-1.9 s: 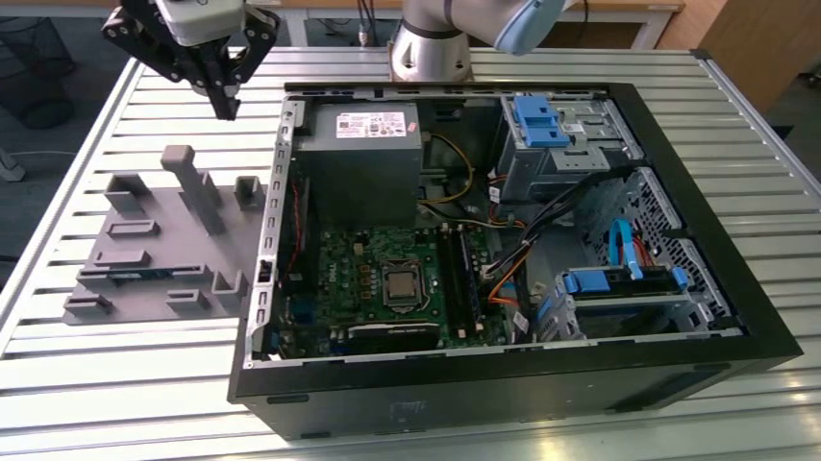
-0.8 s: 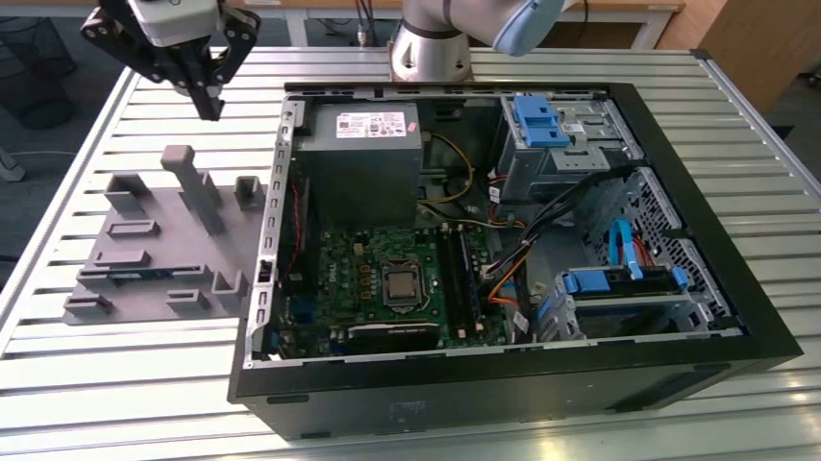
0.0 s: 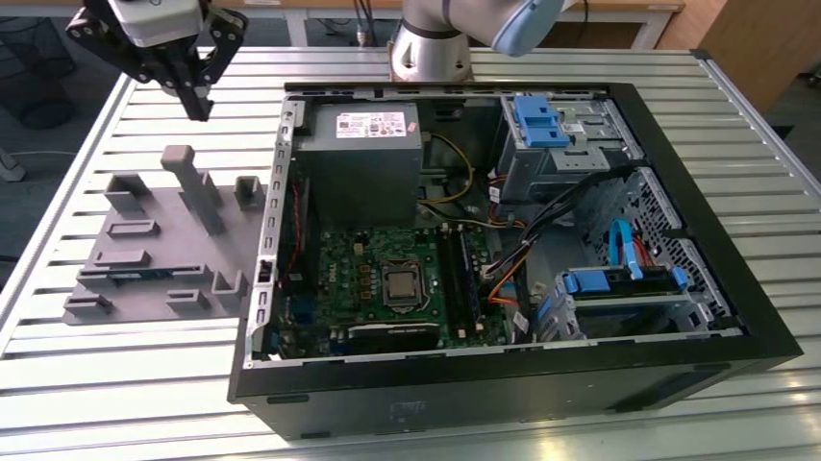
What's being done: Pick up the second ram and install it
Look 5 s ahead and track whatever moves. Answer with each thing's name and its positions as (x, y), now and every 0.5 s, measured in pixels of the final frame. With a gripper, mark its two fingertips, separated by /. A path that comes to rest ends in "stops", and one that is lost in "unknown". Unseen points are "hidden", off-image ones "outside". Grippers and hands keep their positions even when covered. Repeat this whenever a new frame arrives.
gripper: (207, 123)/(206, 123) (201, 123)/(200, 123) (195, 123)/(195, 123) (190, 123)/(189, 123) (184, 124)/(184, 124) (179, 124)/(179, 124) (174, 124)/(173, 124) (169, 124)/(168, 124) (163, 124)/(162, 124) (156, 124)/(156, 124) (150, 125)/(150, 125)

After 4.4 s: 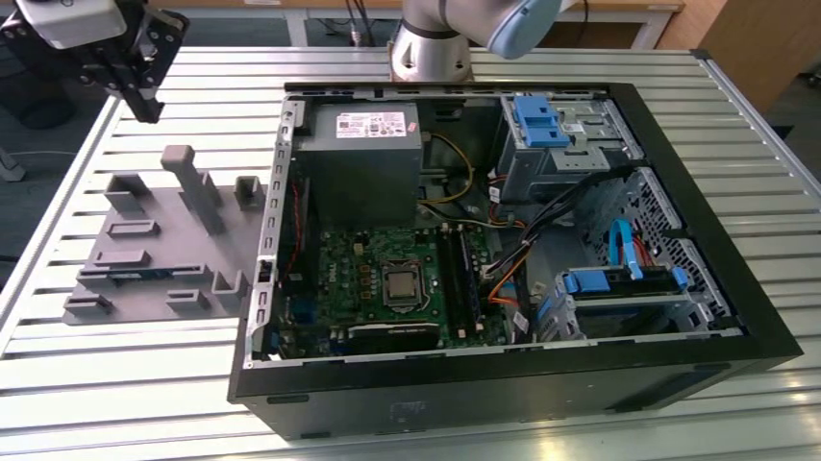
gripper: (158, 124)/(157, 124) (152, 125)/(151, 125) (145, 125)/(144, 125) (137, 128)/(136, 128) (129, 130)/(129, 130) (122, 133)/(121, 133) (117, 136)/(116, 136) (109, 140)/(109, 140) (101, 143)/(100, 143) (94, 150)/(93, 150) (89, 153)/(89, 153)

